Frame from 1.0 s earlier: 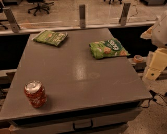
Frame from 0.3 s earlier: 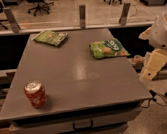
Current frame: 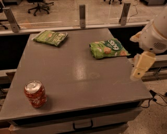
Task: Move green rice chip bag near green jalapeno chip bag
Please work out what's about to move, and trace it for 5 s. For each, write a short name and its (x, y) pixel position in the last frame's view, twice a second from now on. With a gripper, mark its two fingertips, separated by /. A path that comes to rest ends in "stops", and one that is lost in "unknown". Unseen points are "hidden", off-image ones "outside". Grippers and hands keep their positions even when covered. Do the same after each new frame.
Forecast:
green Dang rice chip bag: (109, 49) (109, 49) (109, 49) (109, 49) (108, 49) (107, 48) (105, 46) (102, 36) (100, 37) (92, 37) (90, 37)
robot gripper: (133, 79)/(130, 39) (121, 73)/(118, 39) (111, 67)/(110, 37) (105, 63)/(105, 39) (101, 59)/(102, 41) (99, 53)/(100, 41) (99, 44)/(100, 37) (100, 32)/(101, 25) (98, 33)/(99, 25) (91, 35)/(91, 27) (89, 35)/(89, 28)

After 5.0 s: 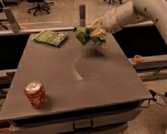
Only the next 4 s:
green Dang rice chip bag: (90, 37) (87, 36) (83, 35) (79, 36) (76, 37) (74, 38) (73, 39) stops
robot gripper: (89, 35)/(89, 28) (86, 34)/(85, 27) (81, 33)/(80, 27) (76, 33)/(75, 27) (72, 34)/(72, 28) (71, 37)/(70, 26) (73, 45)/(68, 19) (79, 45)/(74, 12) (89, 41)/(85, 4)

